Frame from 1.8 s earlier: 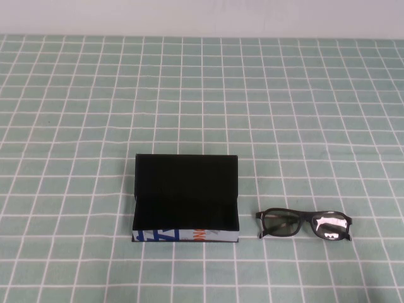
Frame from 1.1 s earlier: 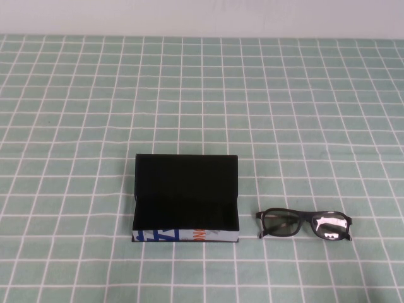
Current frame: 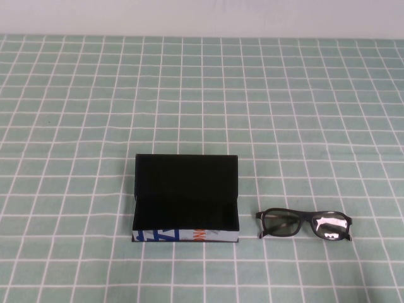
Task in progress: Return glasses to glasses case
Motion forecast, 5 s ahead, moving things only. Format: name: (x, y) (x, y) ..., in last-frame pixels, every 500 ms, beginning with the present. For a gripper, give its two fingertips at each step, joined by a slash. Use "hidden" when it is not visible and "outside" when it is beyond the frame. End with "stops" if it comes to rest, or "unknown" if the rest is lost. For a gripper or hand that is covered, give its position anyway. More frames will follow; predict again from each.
robot's left gripper: outside outside outside outside outside outside outside (30, 195)/(30, 195) (57, 190)/(57, 190) (61, 203)/(61, 203) (60, 205)/(60, 205)
robot's right gripper: outside outside outside outside outside outside (351, 165)/(351, 165) (324, 203)/(326, 196) (303, 209)/(304, 191) (299, 220)/(300, 203) (298, 225)/(300, 209)

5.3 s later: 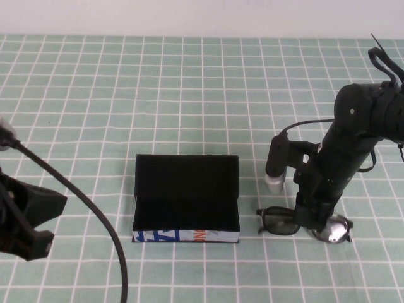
black sunglasses: (305, 224) (276, 193) (248, 162) (222, 183) (196, 205) (187, 216) (187, 221) (187, 222) (187, 221) (187, 219) (186, 215)
robot's left gripper: (60, 205)/(60, 205) (60, 209)/(60, 209) (59, 206)/(59, 206) (55, 204)/(55, 204) (54, 205)/(54, 205) (54, 205)/(54, 205) (82, 224)/(82, 224) (149, 248)/(149, 248) (179, 259)/(179, 259) (174, 257)/(174, 257) (174, 257)/(174, 257)
robot's right gripper: (299, 224)/(300, 217) (303, 216)/(303, 216) (245, 158)/(245, 158) (188, 200)/(188, 199) (190, 207)/(190, 207) (190, 211)/(190, 203) (168, 148)/(168, 147) (212, 103)/(212, 103) (212, 126)/(212, 126) (212, 144)/(212, 144) (200, 154)/(200, 154)

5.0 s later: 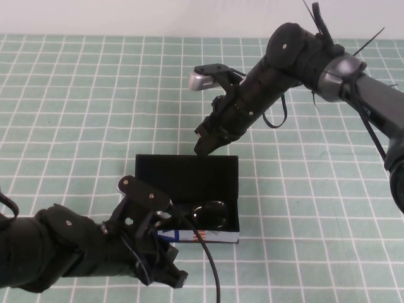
black glasses case: (186, 198) (186, 201) (185, 218) stops
robot's left gripper: (174, 257)/(174, 257) (173, 255)/(173, 255) (172, 255)/(172, 255) (198, 246)/(198, 246) (152, 241)/(152, 241) (62, 149)/(62, 149) (65, 160)/(65, 160) (68, 134)/(68, 134) (68, 134)/(68, 134) outside outside
robot's right gripper: (200, 154)/(200, 154) (195, 162)/(195, 162) (195, 206)/(195, 206) (218, 150)/(218, 150) (272, 28)/(272, 28) (366, 169)/(366, 169) outside outside stops

